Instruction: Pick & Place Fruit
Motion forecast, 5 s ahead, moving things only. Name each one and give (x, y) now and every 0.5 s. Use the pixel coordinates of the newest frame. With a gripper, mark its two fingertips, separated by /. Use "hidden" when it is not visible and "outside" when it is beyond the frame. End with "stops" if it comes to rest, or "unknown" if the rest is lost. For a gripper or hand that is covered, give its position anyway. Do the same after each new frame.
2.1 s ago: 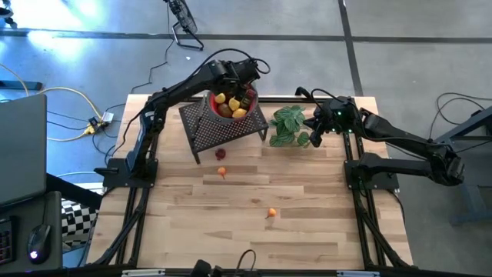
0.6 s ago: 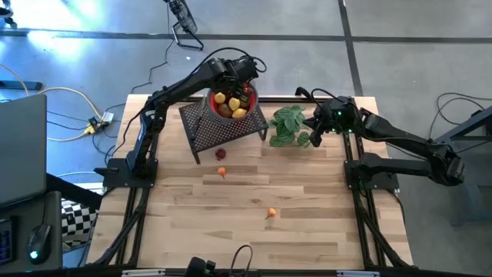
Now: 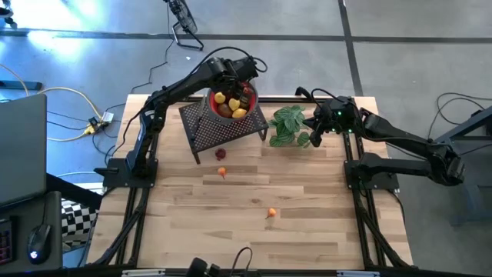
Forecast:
robot's left gripper: (227, 87)/(234, 91) (236, 82)/(240, 85) (242, 89)/(247, 92) (245, 121)/(250, 124) (250, 145)/(254, 149) (245, 168)/(248, 173) (227, 176)/(232, 180) (220, 179)/(225, 180) stops
robot's right gripper: (302, 122)/(302, 122) (302, 122)/(302, 122) (300, 124)/(300, 124) (299, 125)/(299, 125) (296, 133)/(296, 133) (294, 139)/(294, 139) stops

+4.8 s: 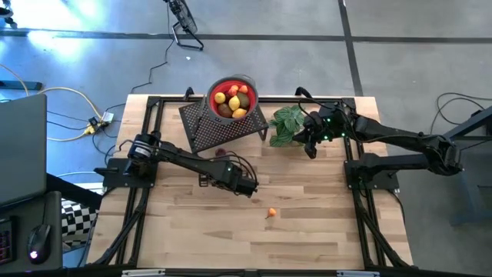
robot's left gripper: (221, 177)/(227, 177) (219, 176)/(232, 174) (220, 176)/(234, 176) (214, 175)/(228, 174) (215, 170)/(229, 169) (216, 171)/(229, 170) (215, 169)/(229, 169) (216, 170)/(229, 169) stops

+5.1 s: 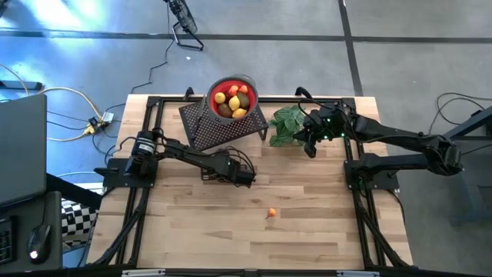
robot's left gripper: (219, 173)/(230, 172) (221, 173)/(229, 172) (221, 173)/(229, 173) (228, 172)/(236, 173) (246, 166)/(252, 167) (267, 146)/(274, 150) (264, 116)/(271, 120) (247, 99)/(253, 102) (245, 96)/(252, 99) stops

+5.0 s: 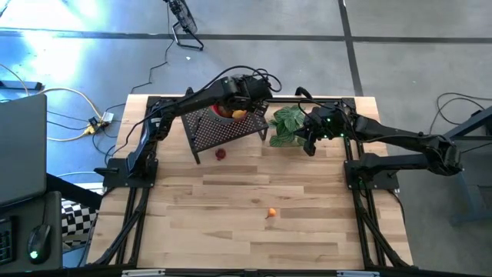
robot's left gripper: (242, 97)/(250, 101) (243, 92)/(254, 98) (250, 95)/(256, 98) (256, 95)/(258, 96) (265, 126)/(265, 126) (259, 158)/(259, 158) (257, 183)/(257, 183) (237, 198)/(237, 198) (237, 211)/(237, 211) (227, 192)/(227, 192) (227, 180)/(227, 180)

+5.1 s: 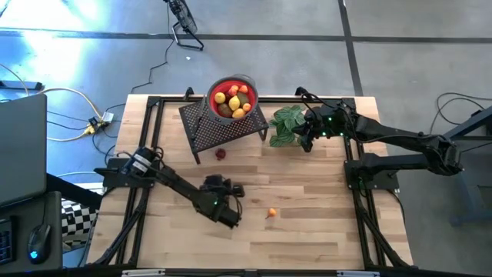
robot's left gripper: (229, 180)/(229, 180) (239, 175)/(239, 175) (236, 177)/(236, 177) (238, 177)/(238, 177) (232, 179)/(232, 179) (226, 176)/(227, 176) (226, 167)/(238, 167) (227, 168)/(245, 168) stops
robot's right gripper: (291, 130)/(291, 130) (291, 130)/(291, 130) (292, 130)/(292, 130) (299, 133)/(299, 133) (312, 131)/(312, 131) (310, 129)/(310, 129) (307, 131)/(307, 131) (303, 132)/(303, 132) (303, 133)/(303, 133) (303, 139)/(303, 139) (303, 138)/(303, 138)

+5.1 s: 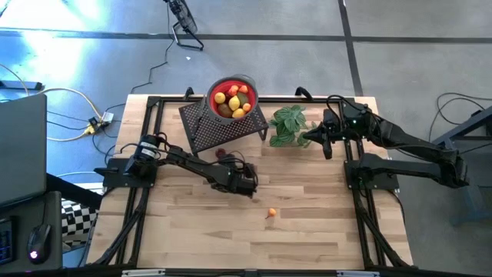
robot's left gripper: (227, 166)/(245, 165) (233, 167)/(250, 166) (237, 161)/(255, 160) (228, 164)/(247, 161) (221, 170)/(240, 165) (213, 166)/(231, 161) (216, 164)/(234, 160) (217, 164)/(235, 160) (218, 164)/(236, 160) (217, 161)/(235, 157) (212, 159)/(230, 156)

